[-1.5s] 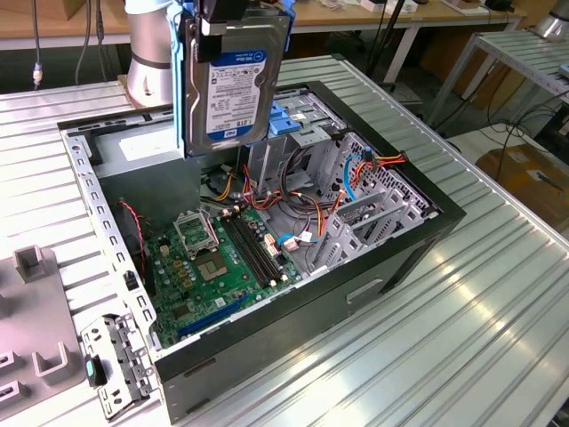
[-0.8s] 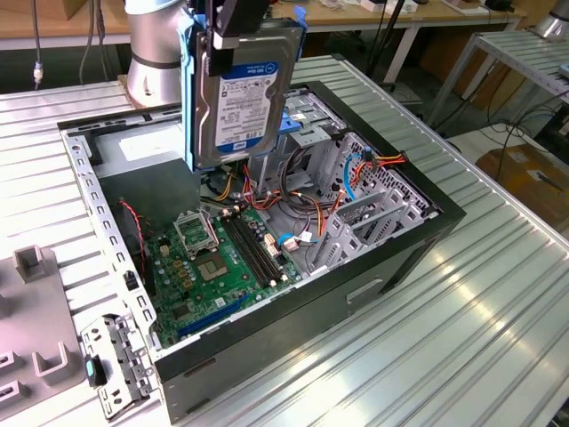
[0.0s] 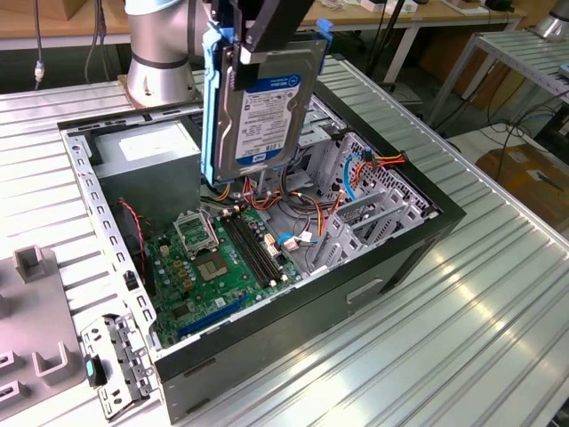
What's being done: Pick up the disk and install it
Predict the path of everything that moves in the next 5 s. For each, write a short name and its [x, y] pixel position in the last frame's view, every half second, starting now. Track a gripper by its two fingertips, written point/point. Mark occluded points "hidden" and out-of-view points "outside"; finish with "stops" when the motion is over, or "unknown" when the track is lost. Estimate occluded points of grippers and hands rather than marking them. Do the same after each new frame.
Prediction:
hard disk in blue caddy: [263, 105] [280, 104] [297, 102] [313, 103] [325, 113] [343, 126] [356, 128] [369, 129] [378, 135] [385, 141] [390, 147]
gripper: [234, 71]/[248, 88] [255, 70]/[271, 87] [276, 69]/[292, 84] [291, 68]/[307, 84] [303, 79]/[319, 95] [322, 92]/[339, 109] [342, 95]/[359, 111] [357, 96]/[374, 111] [368, 101]/[386, 116] [380, 112]/[397, 127] [385, 117]/[403, 132]

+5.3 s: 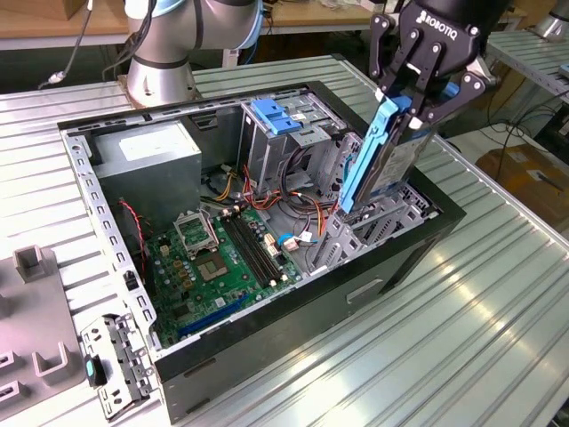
hard disk in blue caddy: [393, 150] [393, 158] [390, 161] [389, 163] [388, 165] [388, 165] [376, 188] [354, 231] stops
gripper: [384, 122]/[401, 137] [385, 132]/[402, 147] [382, 136]/[399, 151] [379, 136]/[396, 151] [378, 138]/[394, 153] [378, 138]/[394, 153] [378, 138]/[394, 153] [376, 136]/[397, 154] [376, 138]/[395, 155] [381, 149]/[386, 153] [383, 163]/[383, 163]

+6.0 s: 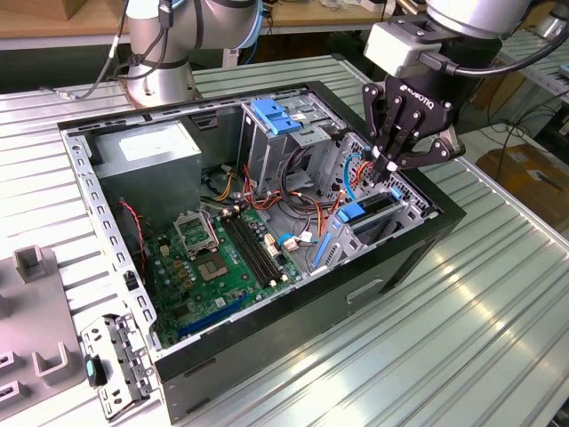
gripper: [380, 176]/[381, 176] [380, 176]/[380, 176] [380, 176]/[380, 177] [382, 175]/[383, 176] [392, 172]/[392, 173] [398, 170]/[398, 170] [403, 162]/[403, 163] [406, 158]/[406, 158] [411, 154]/[411, 154] [414, 151]/[415, 151] [417, 147]/[417, 147]

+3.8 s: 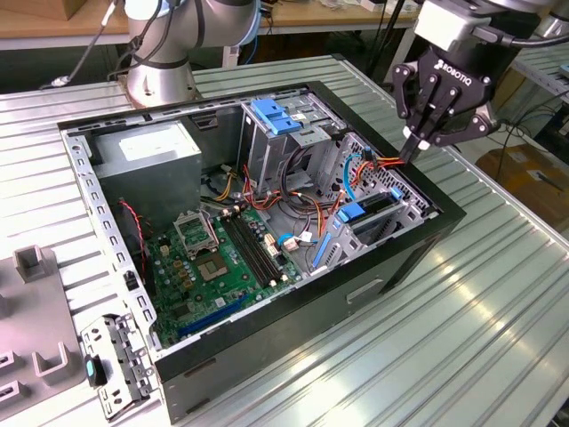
gripper: [409, 156]/[409, 156] [413, 152]/[414, 152] [415, 150]/[416, 150] [418, 145]/[418, 146] [419, 145]/[420, 145] [424, 144]/[424, 144] [427, 142]/[427, 142] stops

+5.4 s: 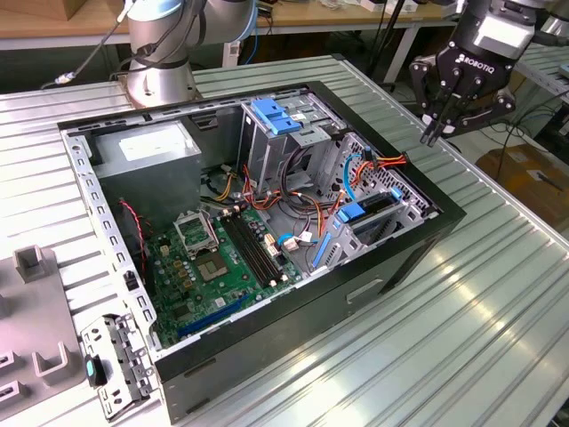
gripper: [426, 138]/[431, 140] [423, 142]/[428, 144] [418, 146]/[423, 148] [415, 152]/[420, 153] [409, 156]/[419, 159] [408, 156]/[418, 158] [407, 156]/[417, 158] [405, 158]/[415, 159] [407, 158]/[411, 159] stops

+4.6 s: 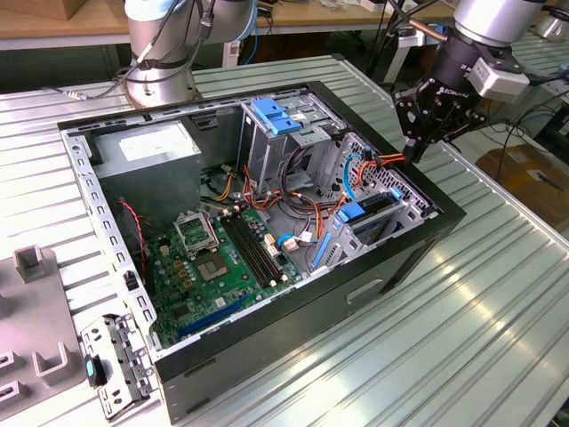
black power connector with red and yellow wires: [407, 157] [405, 157] [403, 158] [401, 159] [400, 159] [398, 160] [398, 160] [398, 160] [397, 160] [397, 160] [393, 162]
gripper: [409, 155]/[413, 156] [410, 155]/[414, 155] [408, 155]/[412, 156] [405, 157]/[409, 157] [404, 157]/[408, 158] [401, 158]/[405, 159] stops

